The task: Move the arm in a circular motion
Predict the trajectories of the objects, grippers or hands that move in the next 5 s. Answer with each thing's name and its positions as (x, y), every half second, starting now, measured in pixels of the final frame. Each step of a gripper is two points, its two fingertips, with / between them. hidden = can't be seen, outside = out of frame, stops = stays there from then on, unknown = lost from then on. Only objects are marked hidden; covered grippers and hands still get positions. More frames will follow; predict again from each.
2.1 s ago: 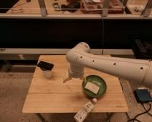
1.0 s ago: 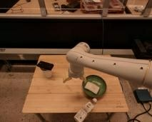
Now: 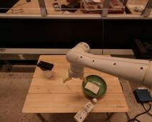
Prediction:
robot's right gripper: (83, 81)/(65, 82) (83, 81)/(65, 82) (83, 81)/(65, 82) (80, 77)/(64, 80) (84, 63)/(70, 66) (103, 62)/(87, 62) (118, 87)/(100, 78) (105, 98)/(86, 90) (75, 90)/(58, 90) (77, 69)/(63, 73) (97, 58)/(82, 59)

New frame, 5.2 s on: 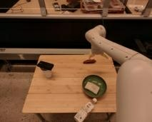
robot's right gripper: (106, 59)/(90, 59) (118, 73)/(99, 68) (104, 90)/(85, 84) (78, 89)/(60, 87) (81, 69)/(66, 70) (98, 60)/(83, 60) (120, 71)/(102, 68) (111, 91)/(91, 84) (82, 92)/(63, 89) (74, 74)/(59, 75) (91, 58)/(77, 59)

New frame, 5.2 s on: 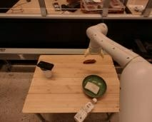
robot's right gripper: (101, 58)/(86, 58) (125, 69)/(106, 65) (109, 87)/(90, 81) (78, 93)/(60, 91) (66, 78)/(51, 80) (88, 55)/(74, 58) (111, 61)/(95, 59) (124, 73)/(105, 68) (111, 89)/(92, 84) (91, 92)/(72, 90) (76, 85)/(58, 87)

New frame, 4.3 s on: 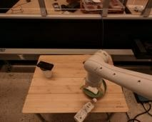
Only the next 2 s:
robot's right gripper: (100, 92)/(81, 89) (77, 90)/(59, 91) (77, 75)/(61, 78) (85, 63)/(70, 64) (108, 66)/(92, 62)

